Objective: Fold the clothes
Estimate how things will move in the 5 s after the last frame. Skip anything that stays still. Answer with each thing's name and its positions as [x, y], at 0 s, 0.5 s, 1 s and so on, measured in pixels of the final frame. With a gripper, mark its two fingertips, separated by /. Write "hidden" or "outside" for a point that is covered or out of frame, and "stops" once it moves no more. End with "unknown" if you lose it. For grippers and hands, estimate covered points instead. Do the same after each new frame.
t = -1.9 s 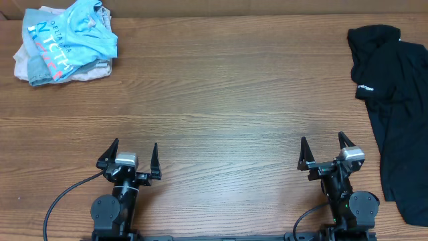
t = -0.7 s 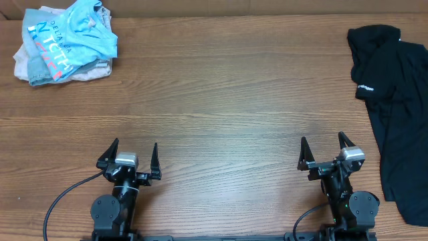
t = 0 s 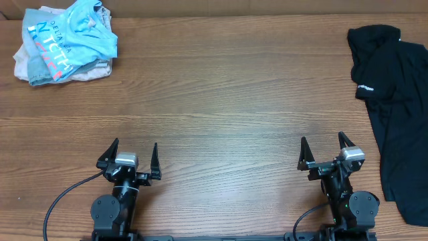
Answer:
black T-shirt with white logo: [380, 68] [380, 68] [380, 68] [380, 68] [380, 68] [380, 68] [380, 68] [380, 68] [380, 68] [385, 81] [226, 88]
robot's right gripper: [304, 139]/[339, 133] [298, 140]/[332, 128] [289, 163]/[316, 134] [311, 120]/[349, 101] [333, 42]/[373, 45] [343, 65]/[377, 70] [348, 87]/[379, 92] [361, 92]/[375, 94] [372, 89]/[372, 90] [395, 14]/[395, 14] [221, 31]/[223, 31]

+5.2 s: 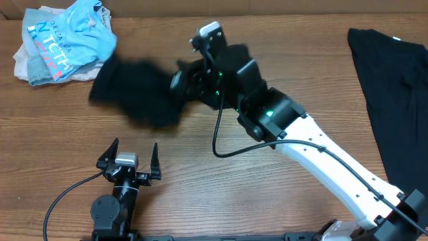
black T-shirt with white logo: [146, 90] [165, 96] [165, 96] [165, 96] [165, 96] [166, 96] [179, 98] [229, 104] [235, 105] stops
robot's left gripper: [118, 140]/[155, 144] [118, 140]/[155, 144] [118, 140]/[155, 144] [118, 140]/[155, 144] [118, 140]/[155, 144] [118, 140]/[155, 144] [118, 140]/[155, 144] [114, 141]/[151, 144] [126, 130]/[166, 145] [136, 105]/[173, 126] [203, 94]/[229, 115]
robot's right gripper: [179, 62]/[201, 51] [234, 62]/[270, 58] [247, 73]/[275, 78] [245, 95]/[264, 100] [247, 98]/[262, 102] [253, 104]/[253, 104] [291, 77]/[291, 77] [349, 69]/[349, 69] [346, 64]/[346, 64] [343, 60]/[345, 61] [341, 60]/[344, 62]

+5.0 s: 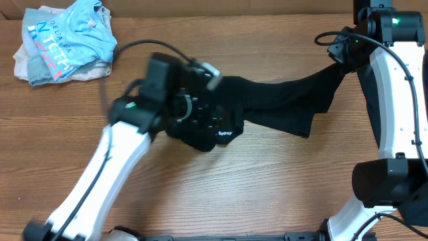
black T-shirt with white logo: [235, 105] [235, 105] [235, 105] [235, 105] [235, 103] [201, 112] [182, 125] [179, 129] [179, 129] [179, 129] [181, 114]
robot's left gripper: [199, 93]/[226, 113] [213, 116]/[238, 126] [218, 123]/[237, 128] [222, 124]/[223, 124] [180, 78]/[180, 78] [126, 69]/[126, 69] [125, 84]/[126, 84] [129, 86]/[129, 86] [128, 85]/[128, 85] [128, 85]/[128, 85] [118, 72]/[118, 72]
robot's right gripper: [341, 60]/[344, 62] [341, 60]/[344, 61] [341, 59]/[345, 61] [341, 59]/[345, 61] [341, 59]/[345, 61] [335, 57]/[345, 63] [304, 52]/[331, 66] [248, 109]/[272, 113] [235, 120]/[254, 121] [244, 121]/[244, 121] [264, 81]/[265, 81]

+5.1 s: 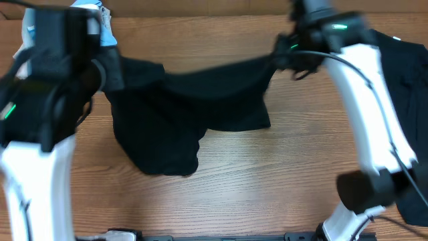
black T-shirt with white logo: [182, 108] [182, 109] [198, 99] [212, 91] stops
robot's left gripper: [102, 60]/[102, 60] [22, 80]/[22, 80] [43, 12]/[43, 12] outside [128, 27]/[163, 25] [103, 47]/[147, 45] [100, 67]/[145, 62] [112, 140]/[152, 133] [139, 160]/[167, 151] [146, 169]/[168, 160] [157, 168]/[157, 167]
robot's right gripper: [284, 58]/[284, 58] [351, 27]/[351, 27] [374, 2]/[374, 2] outside [313, 21]/[345, 36] [315, 34]/[346, 49] [331, 39]/[367, 58] [332, 48]/[368, 66] [332, 43]/[367, 60] [326, 52]/[360, 68] [325, 64]/[357, 79]

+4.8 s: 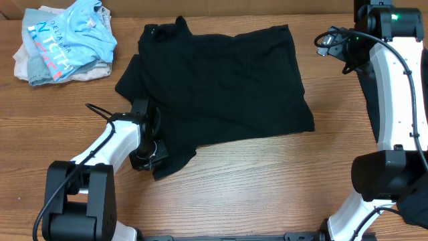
black T-shirt with white logo: [213, 92] [213, 92] [213, 92] [213, 92] [213, 92] [214, 92] [218, 94] [222, 96] stops
robot's left gripper: [157, 165]/[158, 165] [156, 168]/[157, 167] [156, 168]/[157, 167] [156, 168]/[157, 168] [144, 166]/[145, 166] [136, 151]/[136, 151] [136, 132]/[136, 132] [148, 116]/[149, 116] [152, 102]/[153, 101] [151, 99]/[163, 93] [140, 77]/[170, 69]
robot's right gripper: [326, 52]/[359, 68] [314, 99]/[340, 110] [303, 124]/[324, 136] [305, 128]/[312, 132] [313, 130]/[313, 131] [334, 120]/[334, 120] [340, 118]/[341, 118] [335, 109]/[335, 109] [327, 102]/[328, 102] [320, 95]/[326, 99] [314, 72]/[339, 90]

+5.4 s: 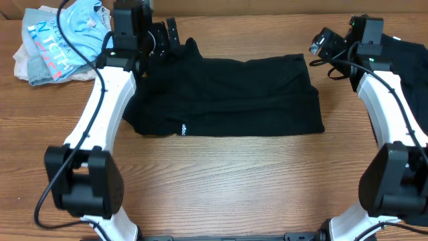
robot's left gripper: [142, 28]/[175, 25] [155, 54]/[183, 54] [154, 58]/[180, 57] [158, 52]/[174, 52] [159, 49]/[173, 49] [165, 49]/[166, 49] [166, 55]/[166, 55] [165, 59]/[166, 59] [165, 58]/[166, 58] [162, 44]/[162, 44] [152, 44]/[152, 44]
robot's right gripper: [315, 40]/[341, 57] [298, 58]/[323, 71] [288, 67]/[313, 79] [292, 69]/[312, 78] [292, 69]/[312, 78] [294, 64]/[313, 70] [291, 59]/[310, 64] [281, 61]/[300, 64] [292, 62]/[297, 63] [297, 52]/[297, 52] [311, 54]/[311, 54]

